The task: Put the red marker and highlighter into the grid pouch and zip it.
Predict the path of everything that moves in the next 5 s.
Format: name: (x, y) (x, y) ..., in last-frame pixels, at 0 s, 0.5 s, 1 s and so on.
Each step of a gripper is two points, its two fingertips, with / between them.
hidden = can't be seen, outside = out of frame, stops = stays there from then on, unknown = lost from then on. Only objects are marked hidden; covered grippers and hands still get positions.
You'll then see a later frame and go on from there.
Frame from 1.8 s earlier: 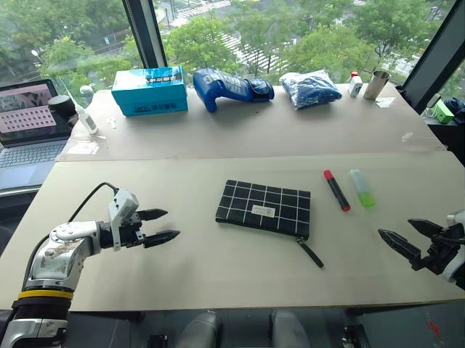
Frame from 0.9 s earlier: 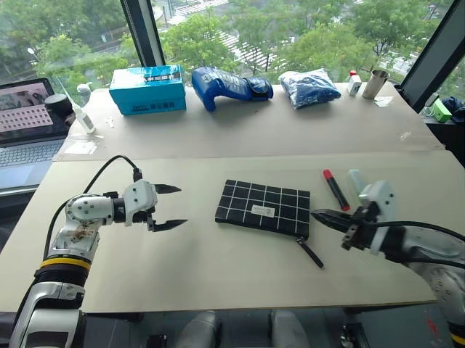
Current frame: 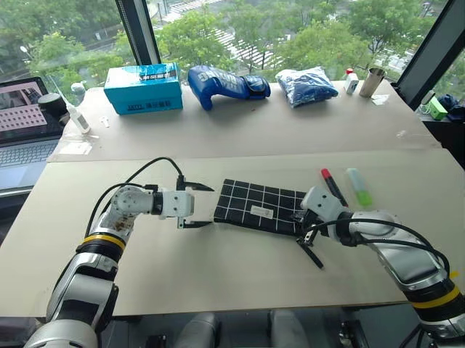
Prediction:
black grid pouch: (264, 208) (263, 207) (263, 206) (262, 203) (262, 193) (262, 183) (262, 181) (260, 180) (259, 182) (261, 180) (262, 178)
left gripper: (214, 191)/(213, 222) (220, 197)/(218, 217) (225, 203)/(224, 213) (227, 204)/(226, 208) (229, 200)/(228, 204) (230, 196)/(229, 199) (231, 195)/(230, 198) stops
right gripper: (291, 217)/(294, 214) (291, 207)/(296, 203) (292, 197)/(299, 192) (303, 183)/(319, 173) (295, 199)/(313, 188) (286, 214)/(307, 204) (282, 212)/(300, 204) (284, 203)/(293, 198) (276, 204)/(279, 201) (256, 203)/(259, 200) (236, 202)/(239, 199)

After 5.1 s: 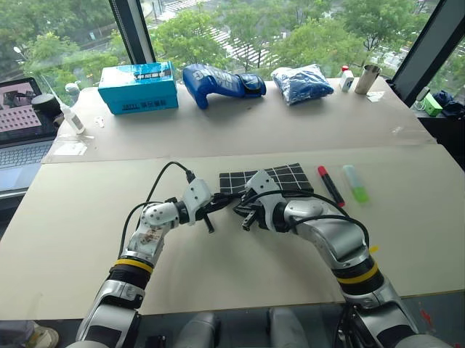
black grid pouch: (266, 181) (262, 177) (260, 175) (259, 172) (258, 171) (259, 169) (262, 171) stops
green highlighter: (357, 186) hidden hidden hidden (354, 183) (351, 137) (314, 170) (307, 183) (307, 186) (305, 190) (303, 194)
left gripper: (235, 194)/(235, 198) (234, 192)/(233, 196) (233, 190)/(232, 193) (231, 187)/(231, 191) (230, 186)/(230, 189) (230, 184)/(230, 188) (234, 186)/(234, 190) stops
right gripper: (233, 209)/(237, 205) (278, 191)/(290, 181) (301, 189)/(314, 180) (325, 186)/(339, 179) (345, 184)/(357, 180) (341, 140)/(356, 133) (310, 178)/(321, 165) (305, 191)/(314, 177) (304, 193)/(313, 180) (302, 197)/(311, 184) (300, 201)/(309, 188)

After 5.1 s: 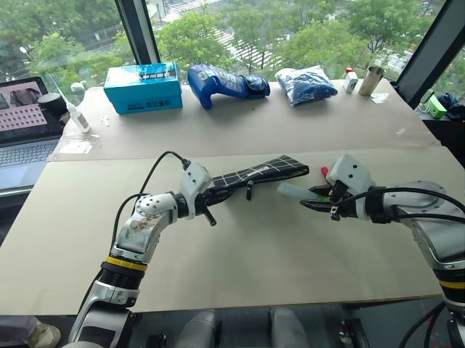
green highlighter: (303, 194) (308, 187) (308, 187) (297, 191) (301, 188) (293, 189) (274, 195) (268, 191) hidden (270, 174) (267, 167)
left gripper: (234, 189)/(234, 192) (233, 189)/(233, 192) (233, 190)/(233, 194) (233, 191)/(233, 195) (234, 191)/(234, 195) (234, 193)/(234, 197) (235, 197)/(235, 200) (236, 197)/(236, 201) (238, 198)/(238, 202) (240, 190)/(240, 194) (236, 183)/(236, 187)
right gripper: (299, 202)/(308, 189) (304, 194)/(313, 183) (302, 194)/(312, 182) (293, 200)/(303, 187) (297, 195)/(306, 184) (289, 195)/(297, 184) (269, 201)/(274, 189) (259, 198)/(262, 186) (256, 199)/(262, 184) (286, 174)/(301, 140) (318, 178)/(340, 160)

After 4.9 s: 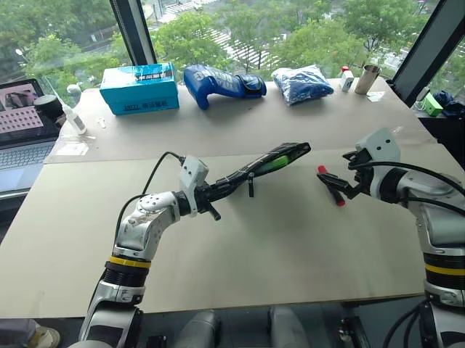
black grid pouch: (264, 165) (264, 164) (264, 161) (266, 169) (267, 174) (266, 176) (265, 178) (263, 179) (267, 177) (266, 172) (265, 170)
red marker: (331, 186) (331, 186) (333, 186) (324, 168) (307, 189) (299, 188) (291, 187) hidden hidden hidden hidden
left gripper: (236, 184)/(236, 188) (235, 180)/(235, 183) (232, 176)/(232, 180) (235, 183)/(235, 186) (238, 188)/(238, 191) (239, 190)/(239, 194) (240, 192)/(240, 196) (240, 196)/(240, 200) (239, 191)/(239, 195) (237, 186)/(237, 190) (237, 185)/(237, 189)
right gripper: (317, 175)/(342, 156) (321, 191)/(333, 178) (328, 187)/(336, 183) (319, 173)/(327, 165) (303, 195)/(309, 186) (293, 193)/(297, 185) (283, 191)/(285, 184) (264, 192)/(268, 181) (291, 183)/(301, 164) (266, 205)/(279, 193) (243, 198)/(254, 189)

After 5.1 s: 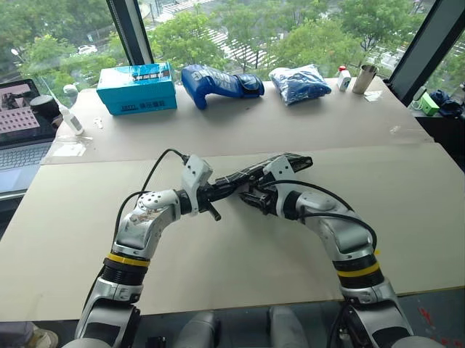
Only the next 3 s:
black grid pouch: (265, 170) (266, 177) (270, 180) (272, 173) (272, 185) (265, 192) (261, 194)
left gripper: (237, 185)/(237, 189) (238, 187)/(238, 191) (240, 189)/(240, 192) (239, 186)/(239, 189) (229, 188)/(232, 201) (214, 189)/(220, 213) (190, 185)/(202, 208)
right gripper: (239, 195)/(250, 186) (262, 198)/(269, 192) (304, 194)/(307, 191) (312, 193)/(329, 182) (327, 204)/(343, 192) (343, 214)/(358, 200) (349, 215)/(365, 200)

